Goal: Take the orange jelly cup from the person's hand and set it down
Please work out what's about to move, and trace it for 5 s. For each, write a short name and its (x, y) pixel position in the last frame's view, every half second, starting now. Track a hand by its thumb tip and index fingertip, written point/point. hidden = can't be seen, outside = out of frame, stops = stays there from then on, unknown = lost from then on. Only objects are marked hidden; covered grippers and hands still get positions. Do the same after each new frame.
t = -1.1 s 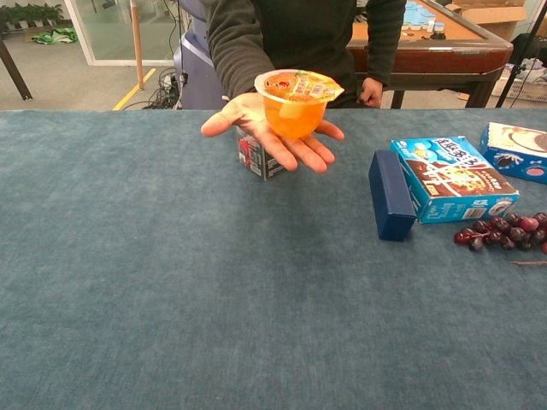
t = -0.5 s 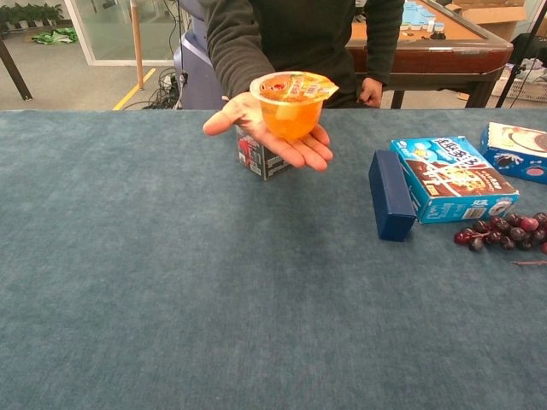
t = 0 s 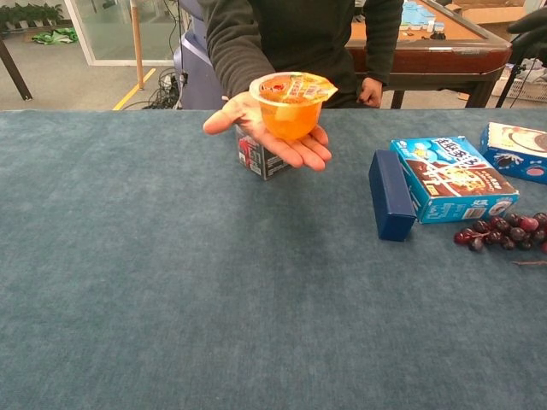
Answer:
orange jelly cup: (291, 104) (294, 106) (296, 106) (294, 105) (294, 103) (306, 94) (328, 74) (413, 72) (444, 99) (460, 126) (462, 146)
five-fingered robot hand: (545, 141)/(508, 29) (413, 136)/(356, 28) (327, 137)/(274, 45) (289, 127)/(241, 46) (287, 127)/(247, 70) (295, 113)/(264, 74) (315, 91)/(286, 52) (405, 90)/(369, 56) (434, 118)/(399, 82) (450, 145)/(419, 111) (450, 165)/(423, 133)
human hand on the left: (204, 129)/(298, 166) (207, 129)/(301, 166) (209, 128)/(303, 165) (209, 128)/(303, 163) (210, 126)/(304, 159) (213, 123)/(307, 151) (215, 117)/(311, 141) (215, 119)/(307, 142) stops

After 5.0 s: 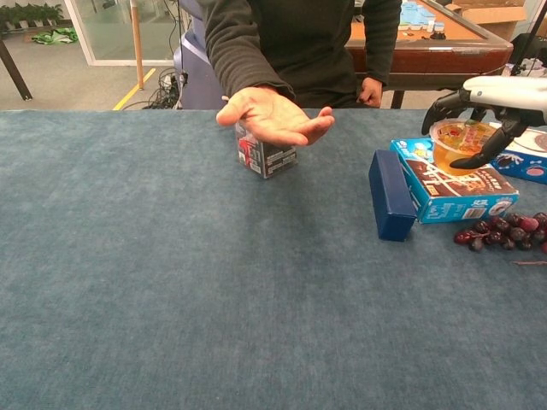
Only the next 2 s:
orange jelly cup: (462, 146) (477, 162) (505, 165) stops
five-fingered robot hand: (450, 165)/(423, 133) (487, 142)/(453, 98) (545, 98)/(511, 43) outside outside
human hand on the left: (217, 119)/(305, 143) (217, 119)/(304, 139) (218, 120)/(302, 135) (215, 128)/(315, 126) (215, 129)/(311, 128)

